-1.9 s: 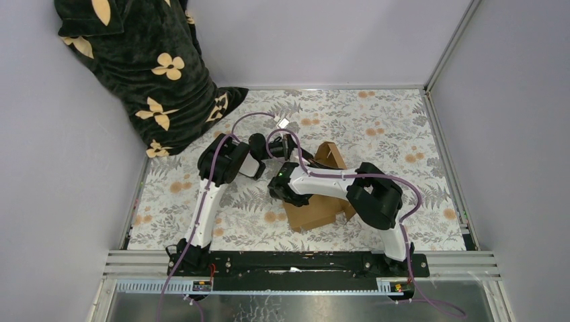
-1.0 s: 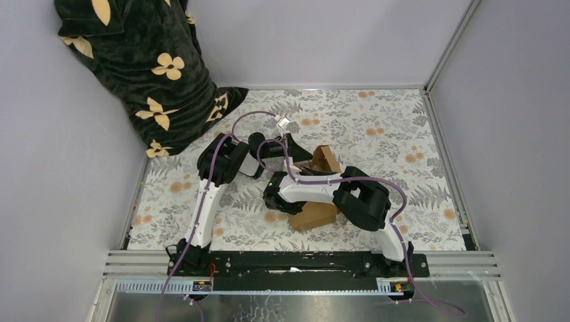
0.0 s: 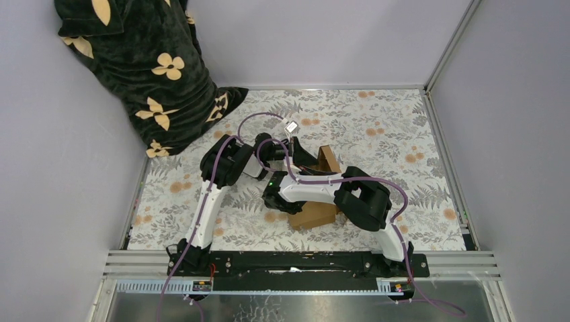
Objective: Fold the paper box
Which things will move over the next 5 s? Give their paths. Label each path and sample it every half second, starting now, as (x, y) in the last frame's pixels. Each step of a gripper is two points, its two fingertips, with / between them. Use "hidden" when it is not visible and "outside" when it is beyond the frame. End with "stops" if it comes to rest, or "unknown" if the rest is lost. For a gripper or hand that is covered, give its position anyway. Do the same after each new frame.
robot's left gripper: (316, 156)/(318, 158) (317, 154)/(319, 156) (319, 152)/(321, 154) (322, 149)/(324, 151) (326, 147)/(327, 149) (326, 149)/(328, 150) (329, 148)/(331, 150) (329, 152)/(331, 153) stops

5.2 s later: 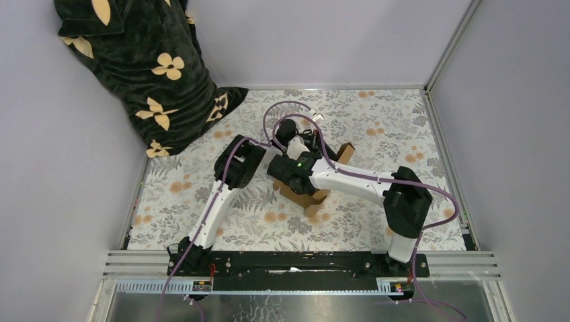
brown cardboard box blank: (317, 179) (328, 186) (327, 191) (325, 191) (326, 188) (326, 186) (326, 185) (326, 185) (325, 184) (328, 181) (331, 179)
robot's left gripper: (334, 152)/(335, 154) (334, 153)/(335, 155) (332, 153)/(333, 155) (316, 150)/(321, 151) (312, 170)/(319, 171) (305, 174)/(312, 175) (304, 174)/(311, 175) (305, 174)/(312, 175) (306, 173)/(313, 175) (316, 173)/(323, 175) (321, 174)/(327, 175)
robot's right gripper: (323, 176)/(336, 167) (322, 163)/(337, 157) (354, 185)/(371, 187) (360, 188)/(376, 194) (368, 186)/(383, 195) (369, 186)/(379, 191) (367, 174)/(376, 178) (366, 175)/(372, 178) (368, 174)/(369, 174) (367, 155)/(368, 155) (361, 149)/(361, 149)

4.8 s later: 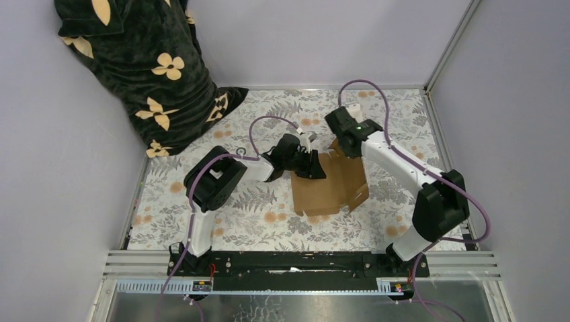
robot's left gripper: (319, 174)/(326, 175) (316, 171)/(321, 172) (300, 161)/(305, 161) (302, 150)/(307, 149) (308, 147)/(313, 146) (326, 146)/(330, 146) (328, 141)/(331, 141) (335, 143)/(338, 144) (335, 149)/(338, 150) (338, 150)/(341, 151) (340, 149)/(343, 151)
robot's right gripper: (362, 151)/(362, 151) (361, 151)/(361, 151) (363, 145)/(363, 145) (356, 149)/(356, 149) (354, 155)/(354, 154) (356, 157)/(356, 157) (358, 159)/(358, 159) (358, 160)/(358, 160) stops

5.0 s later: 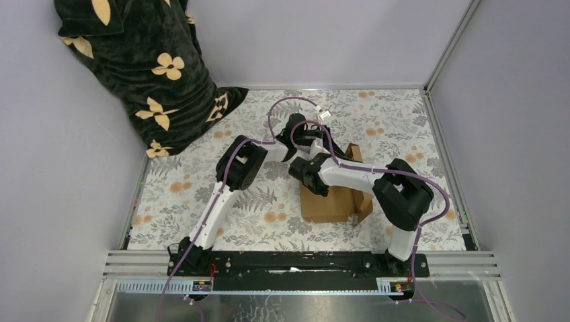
robot's left gripper: (340, 149)/(343, 151) (344, 151)/(346, 154) (347, 152)/(348, 155) (349, 152)/(350, 155) (348, 153)/(349, 155) (348, 153)/(350, 155) (348, 154)/(351, 156) (347, 155)/(350, 157) stops
robot's right gripper: (361, 163)/(361, 163) (362, 164)/(363, 164) (362, 164)/(362, 163) (362, 164)/(362, 163) (362, 164)/(362, 164) (361, 164)/(361, 164) (357, 167)/(360, 164) (352, 169)/(363, 164) (358, 168)/(372, 167) (364, 173)/(372, 173) (365, 172)/(372, 172)

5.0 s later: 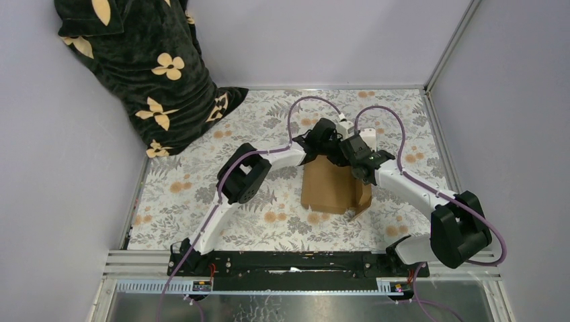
robot's left gripper: (347, 157)/(351, 160) (332, 154)/(335, 157) (340, 133)/(341, 136) (340, 135)/(344, 137) (348, 133)/(351, 135) (347, 137)/(349, 140) (350, 141)/(351, 144) (352, 143)/(353, 146) stops

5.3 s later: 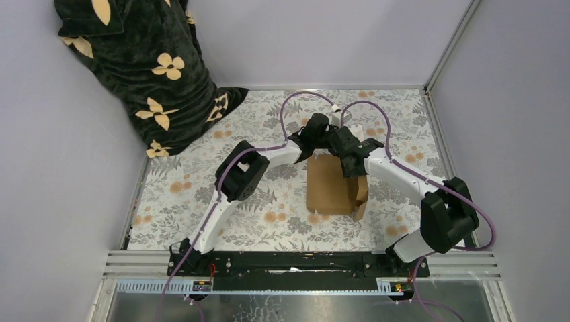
robot's left gripper: (350, 147)/(352, 148) (335, 158)/(338, 160) (325, 133)/(328, 134) (337, 138)/(340, 139) (341, 135)/(342, 136) (338, 138)/(339, 139) (336, 138)/(338, 139) (334, 138)/(336, 139) (336, 129)/(337, 131) (334, 136)/(336, 137) (335, 136)/(337, 138)
robot's right gripper: (354, 173)/(367, 170) (351, 166)/(367, 165) (359, 169)/(364, 168) (363, 166)/(366, 166) (364, 167)/(371, 166) (363, 158)/(374, 155) (371, 158)/(373, 157) (374, 157)/(374, 157) (365, 156)/(365, 156) (359, 156)/(359, 156) (356, 158)/(356, 158)

